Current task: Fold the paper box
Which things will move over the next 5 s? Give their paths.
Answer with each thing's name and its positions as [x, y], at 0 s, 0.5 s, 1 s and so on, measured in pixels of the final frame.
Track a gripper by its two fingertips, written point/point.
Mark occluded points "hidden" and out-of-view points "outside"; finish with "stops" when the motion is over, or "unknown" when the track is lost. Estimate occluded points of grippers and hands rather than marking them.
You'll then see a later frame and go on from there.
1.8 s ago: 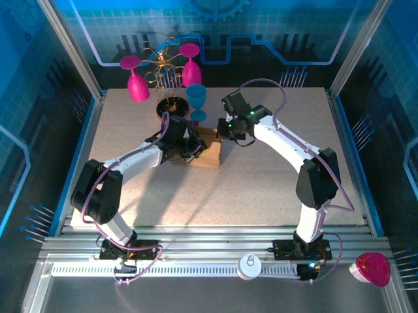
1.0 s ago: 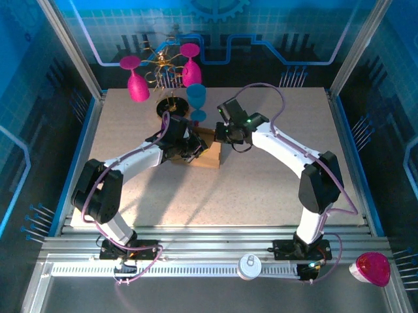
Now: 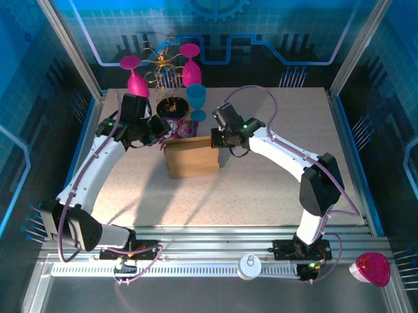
brown cardboard box: [191, 156] [191, 157] [191, 157] [192, 158] [192, 158] [191, 158] [191, 158] [192, 157] [194, 158] [196, 159] [199, 162]
robot's left gripper: [166, 133]/[170, 130] [153, 150]/[157, 148] [156, 151]/[161, 150] [160, 147]/[166, 146] [161, 146]/[164, 146] [163, 145]/[163, 145] [164, 143]/[164, 143] [166, 142]/[166, 142] [168, 142]/[168, 142] [169, 142]/[169, 142] [172, 148]/[172, 148]

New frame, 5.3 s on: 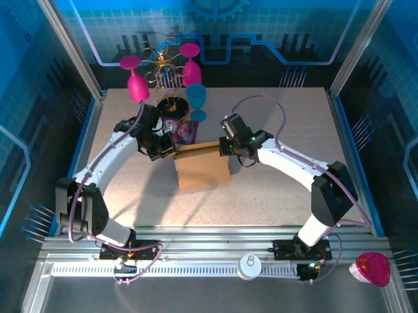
brown cardboard box: [202, 166] [202, 162] [203, 161] [205, 163] [206, 164] [207, 166] [208, 168] [211, 169] stops
robot's left gripper: [175, 153]/[175, 153] [177, 148]/[177, 148] [178, 151]/[178, 151] [179, 153]/[179, 153] [179, 156]/[179, 156] [179, 159]/[179, 159] [180, 161]/[180, 161] [182, 163]/[183, 163] [183, 164]/[183, 164] stops
robot's right gripper: [225, 145]/[226, 145] [228, 144]/[228, 144] [229, 144]/[229, 144] [229, 144]/[229, 144] [230, 144]/[230, 144] [229, 147]/[230, 147] [226, 151]/[233, 151] [233, 141]/[243, 149] [234, 144]/[241, 161] [233, 147]/[237, 164] [234, 151]/[237, 162]

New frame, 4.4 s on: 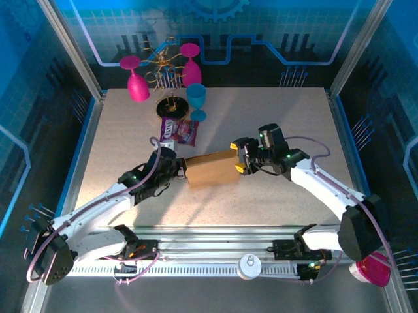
brown cardboard box: [212, 170] [212, 170] [212, 170] [212, 171] [212, 171] [213, 170] [215, 172] [216, 174] [217, 175] [219, 174] [221, 173]
robot's left gripper: [183, 164]/[183, 164] [184, 166]/[185, 166] [181, 172]/[188, 171] [183, 176]/[193, 170] [189, 177]/[193, 165] [188, 175]/[189, 165] [189, 170]/[189, 168] [190, 171]/[191, 168] [188, 187]/[191, 180] [179, 202]/[186, 191] [139, 162]/[152, 142]
robot's right gripper: [232, 148]/[236, 164] [234, 150]/[237, 162] [235, 153]/[237, 161] [236, 156]/[237, 161] [236, 156]/[237, 161] [237, 157]/[238, 161] [238, 157]/[239, 160] [240, 160]/[242, 164] [244, 175]/[248, 180] [255, 186]/[265, 194] [285, 142]/[310, 151]

